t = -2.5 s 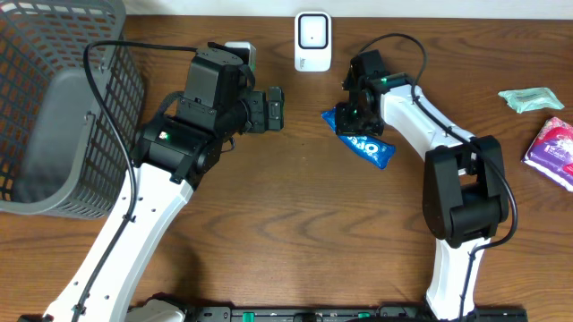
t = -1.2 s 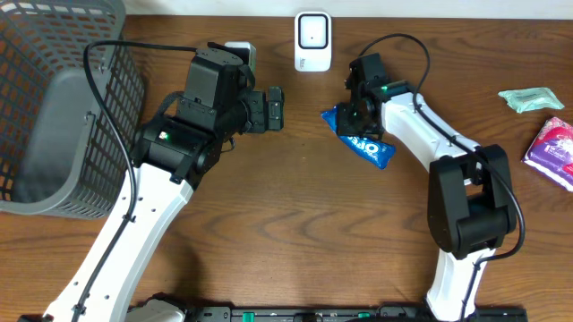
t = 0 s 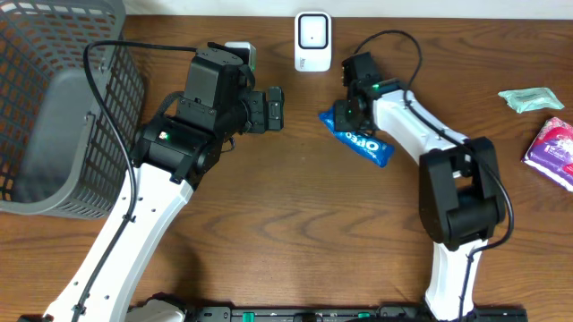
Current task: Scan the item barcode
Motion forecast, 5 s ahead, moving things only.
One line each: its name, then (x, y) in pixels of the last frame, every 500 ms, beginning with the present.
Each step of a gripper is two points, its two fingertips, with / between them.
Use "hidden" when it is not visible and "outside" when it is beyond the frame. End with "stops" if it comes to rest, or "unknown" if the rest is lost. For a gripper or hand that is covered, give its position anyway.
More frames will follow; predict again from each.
blue Oreo packet: (356, 137) (341, 135) (345, 136) (358, 135) (372, 135) (364, 129) (356, 126) (356, 126) (356, 126) (356, 126) (372, 147)
right gripper: (339, 128)/(365, 128) (324, 125)/(351, 126) (340, 143)/(365, 141) (347, 136)/(373, 136) (353, 129)/(380, 131) (339, 126)/(366, 129) (356, 120)/(382, 127) (377, 136)/(404, 140) (379, 131)/(406, 135) (372, 131)/(399, 134) (381, 152)/(407, 153)

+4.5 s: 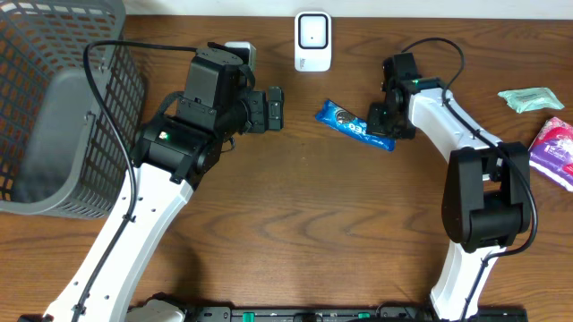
blue Oreo packet: (356, 126) (372, 147) (370, 150) (367, 152) (357, 121) (347, 81) (336, 41) (339, 39) (343, 37) (379, 35) (316, 46)
right gripper: (372, 131)/(399, 134) (381, 152)/(407, 153) (372, 154)/(390, 151) (363, 157)/(372, 148) (352, 125)/(359, 116) (340, 85)/(346, 77) (329, 45)/(334, 38) (333, 42)/(338, 35) (337, 38)/(342, 31) (375, 35)/(381, 29) (309, 50)/(313, 44)

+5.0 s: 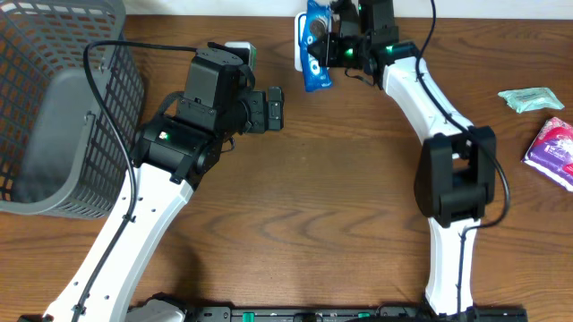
blue Oreo packet: (316, 46) (320, 51) (324, 57) (355, 71) (426, 97) (497, 123) (494, 123) (506, 125) (523, 133) (535, 141) (535, 141)
mint green packet: (531, 99) (531, 99) (531, 99) (532, 99) (534, 98) (535, 98) hidden hidden (553, 90) hidden (560, 90)
right gripper: (309, 50)/(313, 44) (313, 54)/(317, 48) (316, 58)/(322, 52) (351, 69)/(356, 62) (433, 88)/(437, 81) (514, 107)/(517, 99) (486, 110)/(493, 103) (488, 119)/(503, 119) (499, 120)/(522, 127) (502, 105)/(525, 105) (486, 112)/(510, 94)

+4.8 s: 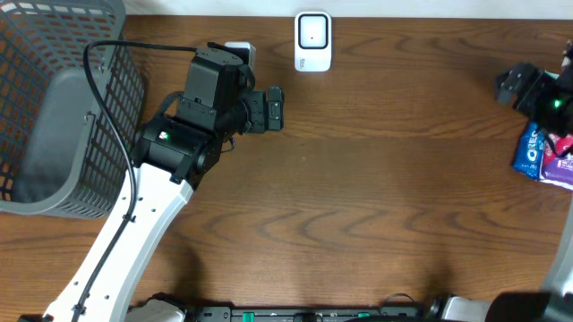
right gripper: (499, 98)/(518, 82) (466, 133)/(498, 112) (434, 169)/(477, 141) (402, 205)/(457, 171) (382, 206)/(429, 182) (373, 203)/(420, 181) (382, 196)/(433, 177) (396, 190)/(449, 177) (406, 186)/(462, 178) stops

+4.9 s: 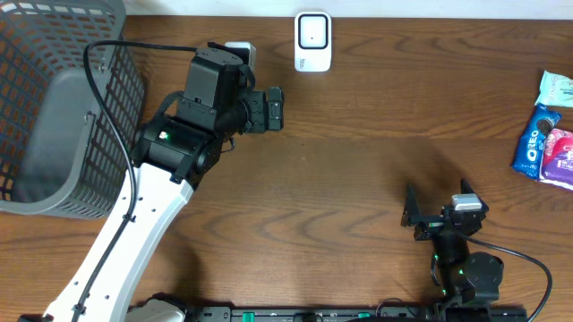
left gripper: (213, 100)/(277, 100) (213, 100)/(277, 100) (207, 97)/(270, 99) (183, 127)/(245, 127) (155, 166)/(214, 163) (148, 181)/(204, 177) (156, 179)/(206, 178) (158, 180)/(207, 179) (154, 181)/(204, 181) stops

